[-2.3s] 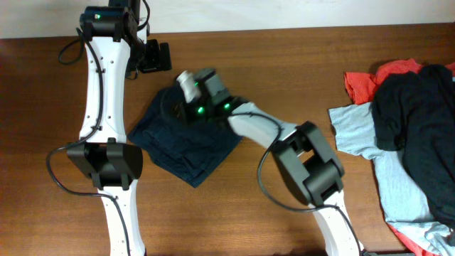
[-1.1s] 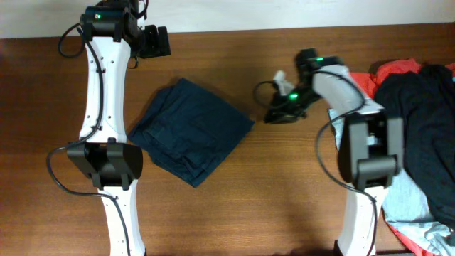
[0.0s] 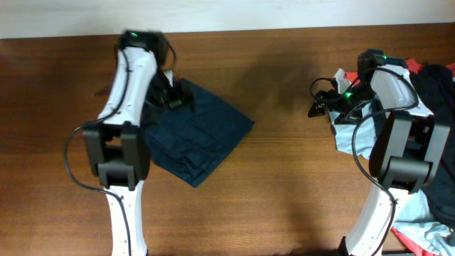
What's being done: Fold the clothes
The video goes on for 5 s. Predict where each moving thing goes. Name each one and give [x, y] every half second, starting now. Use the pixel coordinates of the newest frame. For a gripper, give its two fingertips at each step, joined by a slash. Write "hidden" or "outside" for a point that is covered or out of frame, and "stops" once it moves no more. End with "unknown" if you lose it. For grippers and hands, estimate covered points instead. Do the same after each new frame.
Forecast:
folded navy garment: [190, 132] [190, 132] [190, 132] [190, 132] [190, 132] [190, 132] [192, 132] [197, 128] [200, 115] [176, 103] [153, 91]
robot's left gripper: [163, 125]/[194, 114] [154, 134]/[187, 123] [152, 136]/[189, 120] [165, 166]/[190, 143] [166, 160]/[186, 134] [165, 175]/[186, 150] [177, 161]/[183, 153] [181, 156]/[182, 155] [173, 123]/[175, 122] [155, 95]/[156, 95] [124, 86]/[125, 86]

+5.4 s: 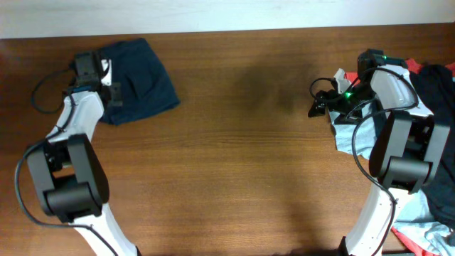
folded navy garment: [134, 82] [115, 85] [97, 89] [78, 86] [84, 78] [87, 76] [88, 76] [95, 73] [100, 72] stops
robot's left gripper: [102, 94]/[104, 94] [69, 115]/[71, 114] [69, 112]/[70, 111] [80, 111]/[80, 109] [90, 101]/[91, 100] [88, 98]/[89, 97] [88, 97]/[88, 96] [94, 95]/[95, 94] [99, 93]/[100, 92] [99, 93]/[100, 92] [90, 102]/[107, 78]

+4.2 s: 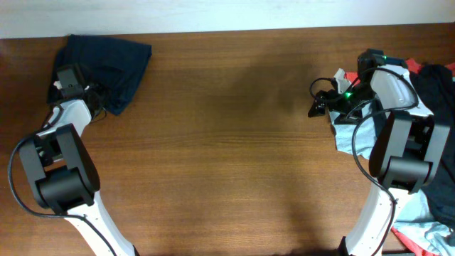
robot's left gripper: [99, 93]/[100, 92] [93, 101]/[105, 82] [90, 104]/[107, 80] [84, 96]/[100, 75] [120, 78]/[120, 78] [150, 69]/[150, 69] [150, 79]/[150, 79] [141, 74]/[141, 74] [137, 77]/[137, 77] [131, 72]/[131, 72] [134, 74]/[137, 74]

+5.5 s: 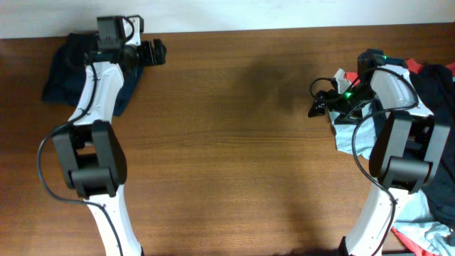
robot's left gripper: [135, 49]/[164, 45] [91, 45]/[127, 31] stops
robot's right gripper: [310, 115]/[335, 122] [310, 115]/[335, 122] [310, 115]/[335, 122] [310, 115]/[335, 122] [311, 108]/[337, 114] [332, 80]/[367, 78] [355, 102]/[405, 90] [355, 180]/[412, 159] [335, 159]/[385, 143] [319, 153]/[362, 140] [311, 158]/[348, 151]

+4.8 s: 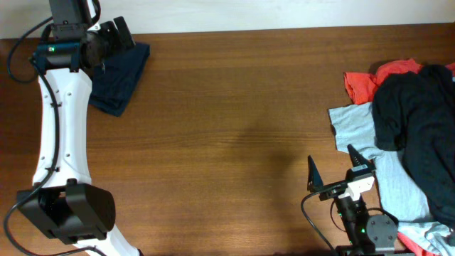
robot's left gripper: [90, 46]/[126, 32] [90, 46]/[126, 32] [90, 46]/[126, 32] [91, 46]/[128, 32] [96, 53]/[136, 40] [127, 123]/[164, 117] [130, 151]/[164, 147] [125, 161]/[159, 156] [119, 170]/[153, 163] [110, 167]/[146, 160] [109, 167]/[146, 160]

